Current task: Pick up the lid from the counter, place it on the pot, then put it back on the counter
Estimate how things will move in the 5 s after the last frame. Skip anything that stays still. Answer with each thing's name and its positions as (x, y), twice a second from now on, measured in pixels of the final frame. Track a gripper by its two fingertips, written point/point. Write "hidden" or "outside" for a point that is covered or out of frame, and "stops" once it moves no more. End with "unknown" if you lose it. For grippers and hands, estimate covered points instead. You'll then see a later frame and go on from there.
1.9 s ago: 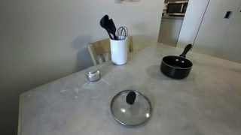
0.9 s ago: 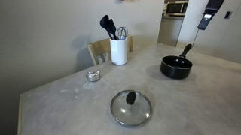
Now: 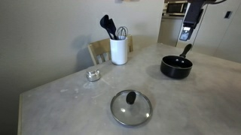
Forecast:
gripper: (185, 39)/(182, 41) (158, 57)/(146, 59) (156, 57)/(141, 59) (151, 72)/(129, 72) (146, 78)/(123, 79) (148, 86)/(125, 87) (144, 95)/(122, 94) (140, 96)/(119, 95) (135, 102)/(121, 101) (131, 104)/(121, 105) (140, 98)/(131, 102)

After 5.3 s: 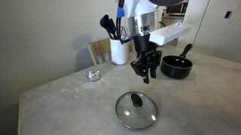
glass lid with black knob: (137, 110) (137, 110) (137, 110) (137, 110) (136, 111) (135, 112) (136, 108) (143, 92) (157, 68) (169, 54) (178, 47)
gripper: (152, 78)/(146, 83) (163, 72)/(156, 81) (158, 86)/(145, 97) (142, 96)/(122, 101) (139, 98)/(119, 101) (139, 103)/(127, 105) (140, 100)/(131, 103) (145, 82)/(139, 87) (157, 57)/(155, 61) (170, 42)/(170, 46) (179, 38)/(179, 41)

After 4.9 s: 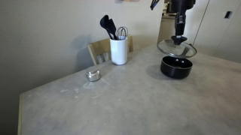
glass lid with black knob: (177, 48) (181, 48) (182, 52) (180, 57) (179, 60) stops
gripper: (177, 39)/(178, 42) (182, 37)/(183, 40) (183, 48)/(184, 51) (180, 53)/(182, 56) (179, 52)/(180, 55) (178, 54)/(179, 56) (178, 54)/(179, 57) (177, 54)/(179, 60) (177, 52)/(179, 59) (178, 52)/(180, 58) (178, 54)/(179, 57)

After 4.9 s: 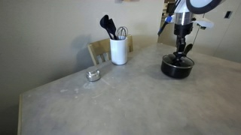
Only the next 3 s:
glass lid with black knob: (178, 60) (178, 58) (176, 57) (170, 66) (159, 78) (148, 90) (140, 98)
gripper: (178, 54)/(179, 57) (178, 52)/(179, 55) (177, 48)/(177, 51) (169, 58)/(168, 62) (153, 79)/(149, 84) (144, 89)/(139, 93) (144, 85)/(136, 93)

